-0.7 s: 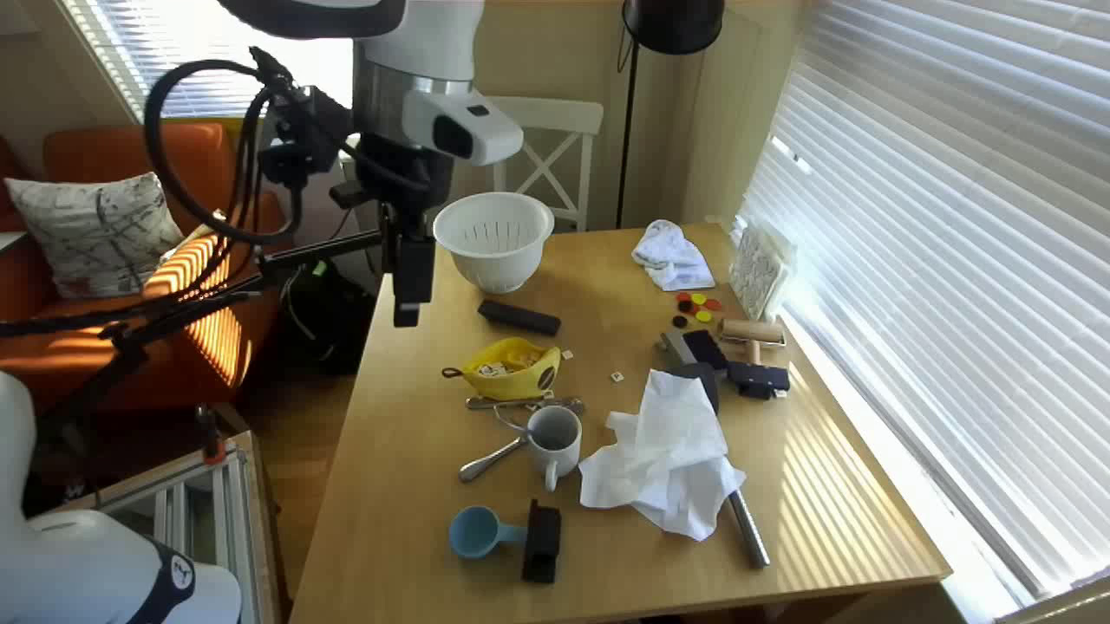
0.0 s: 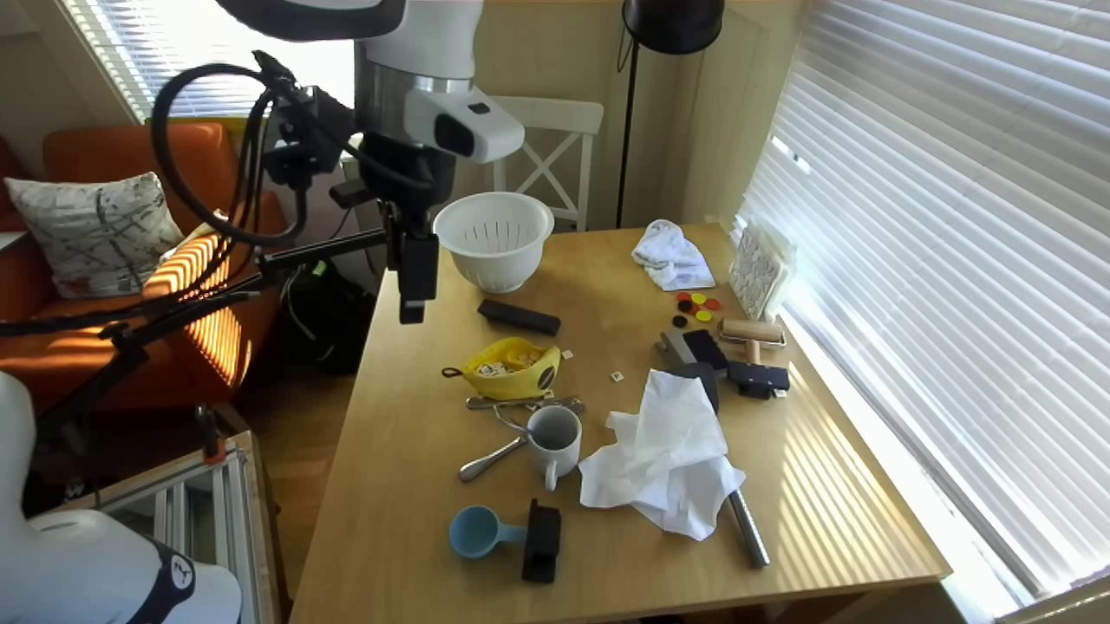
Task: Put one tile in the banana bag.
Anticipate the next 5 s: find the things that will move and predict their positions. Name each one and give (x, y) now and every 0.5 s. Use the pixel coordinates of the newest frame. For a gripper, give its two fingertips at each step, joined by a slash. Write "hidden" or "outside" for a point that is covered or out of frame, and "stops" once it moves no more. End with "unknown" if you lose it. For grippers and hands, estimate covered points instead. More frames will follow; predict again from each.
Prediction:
gripper: (415, 321)/(403, 273) (441, 297)/(443, 254) (481, 277)/(483, 235) (546, 280)/(528, 248) (584, 328)/(558, 299) (593, 331)/(567, 301) (602, 355)/(578, 324) (607, 361)/(583, 331) (629, 370)/(604, 341) (629, 380)/(604, 352) (629, 389)/(604, 360)

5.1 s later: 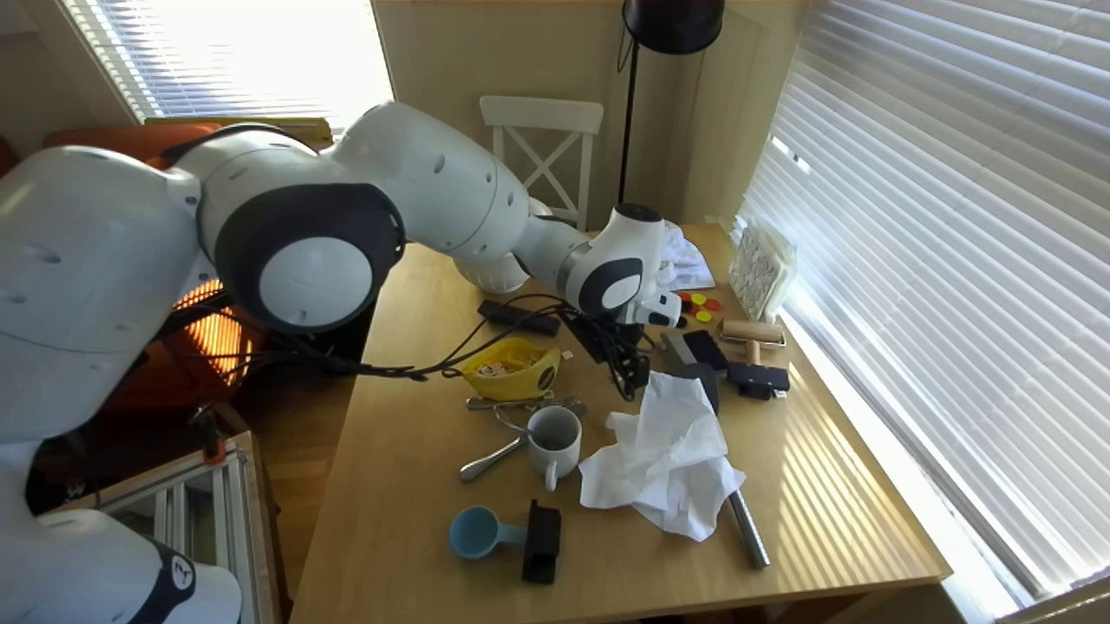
small cream letter tile: hidden hidden hidden hidden hidden (529, 363) (502, 353) (506, 359) (508, 363) (508, 364) hidden
gripper: (629, 393)/(604, 364) (630, 393)/(606, 364) (626, 387)/(613, 372) (623, 382)/(617, 375) (597, 371)/(590, 364) (534, 370)/(526, 364) (503, 354)/(493, 349) (519, 353)/(497, 341) (564, 339)/(525, 315) (601, 342)/(562, 311) (560, 396)/(530, 363)

